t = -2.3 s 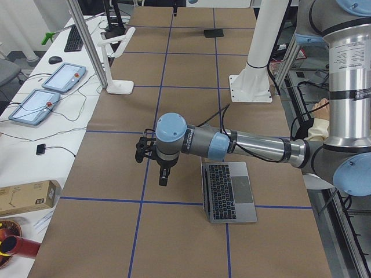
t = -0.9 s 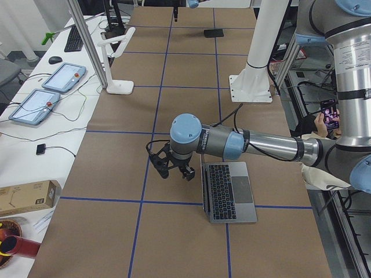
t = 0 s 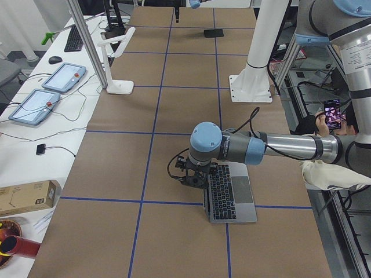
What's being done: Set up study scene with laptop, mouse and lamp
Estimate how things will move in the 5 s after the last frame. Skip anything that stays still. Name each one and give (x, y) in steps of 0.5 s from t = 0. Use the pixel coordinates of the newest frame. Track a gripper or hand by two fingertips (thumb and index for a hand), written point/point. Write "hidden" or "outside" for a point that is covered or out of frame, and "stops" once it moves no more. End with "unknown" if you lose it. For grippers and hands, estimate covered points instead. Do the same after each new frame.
grey open laptop: (227, 191) (227, 191) (226, 191) (226, 191) (226, 191) (224, 191) (215, 183) (204, 173) (190, 159) (173, 140) (167, 120)
robot's left gripper: (205, 174)/(184, 170) (208, 175)/(187, 172) (210, 180)/(190, 177) (209, 178)/(190, 175) (209, 179)/(194, 176) (201, 176)/(200, 176) (200, 165)/(199, 165) (193, 154)/(191, 153) (174, 136)/(173, 135) (160, 115)/(159, 115) (150, 91)/(149, 91)

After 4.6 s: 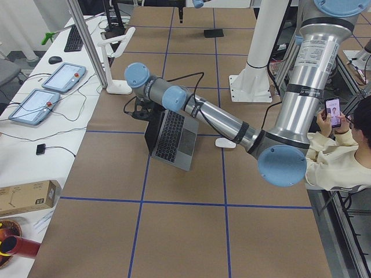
grey open laptop: (170, 137) (166, 118) (162, 98) (162, 92) (163, 91) (160, 93) (155, 93) (154, 92) (153, 91) (151, 91) (150, 92)
hand on the left: (329, 115)/(323, 110) (332, 116)/(326, 111) (334, 116)/(329, 111) (334, 117)/(330, 112) (337, 119)/(331, 111) (339, 120)/(331, 109) (336, 118)/(330, 109) (336, 119)/(331, 111) (335, 120)/(333, 114) (336, 121)/(334, 116) (337, 122)/(334, 117)
hand on the right: (341, 117)/(341, 112) (343, 118)/(344, 113) (344, 120)/(347, 114) stops
robot's left gripper: (158, 111)/(157, 111) (150, 89)/(149, 89) (148, 70)/(147, 70) (151, 60)/(150, 60) (153, 63)/(152, 63) (148, 67)/(147, 67) (142, 71)/(141, 71) (140, 72)/(139, 72) (144, 72)/(143, 71) (143, 73)/(142, 72) (140, 73)/(140, 72)

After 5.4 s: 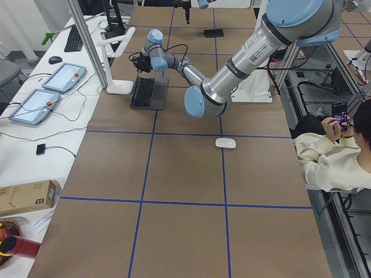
hand on the left: (338, 122)/(335, 119) (338, 123)/(336, 119) (339, 123)/(336, 120) (339, 123)/(337, 120) (340, 123)/(336, 119) outside outside (332, 129)/(330, 123) (334, 126)/(332, 120) (336, 122)/(333, 116) (339, 123)/(333, 120)
hand on the right: (342, 124)/(348, 116) (342, 124)/(348, 117) (342, 124)/(348, 117) (342, 124)/(348, 117) (342, 123)/(348, 117) (344, 125)/(349, 118) (346, 125)/(349, 120) (344, 123)/(348, 117) (344, 119)/(349, 112) (345, 115)/(350, 108) (344, 116)/(349, 108)
robot's left gripper: (141, 73)/(138, 71) (145, 70)/(138, 67) (154, 69)/(147, 66) (163, 84)/(157, 79) (161, 103)/(158, 96) (158, 121)/(158, 113) stops
robot's right gripper: (189, 25)/(189, 20) (189, 25)/(189, 20) (189, 25)/(188, 20) (189, 25)/(189, 20) (188, 26)/(188, 21) (192, 28)/(192, 24) (203, 32)/(202, 29) (207, 34)/(206, 32) stops

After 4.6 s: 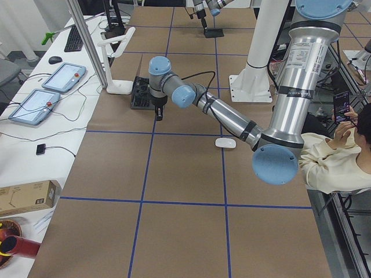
black mouse pad: (214, 33) (215, 34) (215, 34) (210, 36) (205, 38) (195, 38) (184, 37) (178, 39) (174, 40) (168, 42) (162, 47)
hand on the left: (336, 122)/(333, 116) (340, 123)/(333, 121) (343, 125)/(333, 125) (343, 125)/(332, 125) (342, 125)/(332, 126) (342, 125)/(332, 126) (342, 125)/(332, 126) (342, 125)/(332, 126) (342, 125)/(332, 126) (342, 125)/(332, 126) (344, 127)/(334, 126)
hand on the right: (346, 114)/(351, 107) (343, 116)/(349, 109) (341, 118)/(347, 110) (341, 119)/(346, 111) stops
robot's right gripper: (208, 33)/(207, 33) (208, 34)/(207, 34) (208, 34)/(208, 34) (206, 35)/(206, 35) (199, 35)/(199, 35) (188, 34)/(188, 34) (178, 34)/(178, 34) (172, 36)/(172, 36) (166, 36)/(166, 36) (160, 36)/(160, 36) (152, 37)/(152, 37)

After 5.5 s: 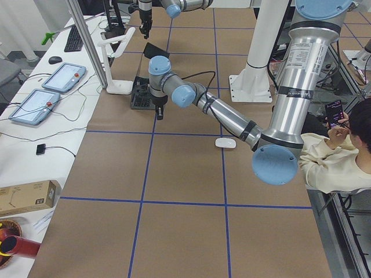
black mouse pad: (156, 52) (157, 61) (159, 69) stops
robot's left gripper: (159, 120)/(159, 111) (159, 119)/(159, 111) (161, 125)/(160, 115) (171, 134)/(168, 119) (183, 138)/(181, 124) (193, 144)/(192, 130) (202, 144)/(202, 131) (215, 146)/(215, 133) (223, 151)/(224, 138) (226, 150)/(226, 137) (227, 150)/(227, 138)
robot's right gripper: (147, 40)/(148, 39) (144, 40)/(149, 35) (150, 41)/(154, 34) (159, 44)/(162, 37) (169, 45)/(171, 38) (179, 36)/(178, 29) (183, 25)/(180, 19) (186, 19)/(183, 13) (189, 16)/(186, 11) stops

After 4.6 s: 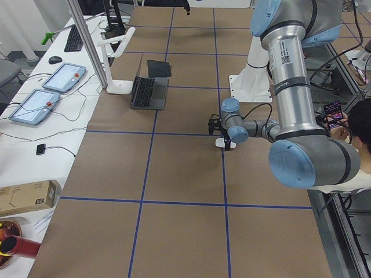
white computer mouse: (225, 143) (225, 143) (225, 143) (218, 130) (208, 112) (195, 92) (187, 79) (180, 72) (173, 65) (169, 62) (169, 65)
robot's left gripper: (226, 150)/(226, 137) (227, 150)/(227, 138) (227, 149)/(227, 141) (225, 139)/(225, 131) (208, 118)/(209, 110) (195, 94)/(195, 86) (186, 83)/(186, 75) (178, 73)/(178, 66) (173, 66)/(172, 59) (168, 66)/(168, 59) (169, 70)/(168, 63)
robot's right gripper: (189, 16)/(187, 11) (189, 16)/(187, 11) (189, 16)/(187, 11) (189, 16)/(186, 11) (189, 15)/(186, 10) (188, 15)/(185, 9) (188, 14)/(185, 8) (188, 14)/(185, 7) (185, 13)/(182, 7) stops

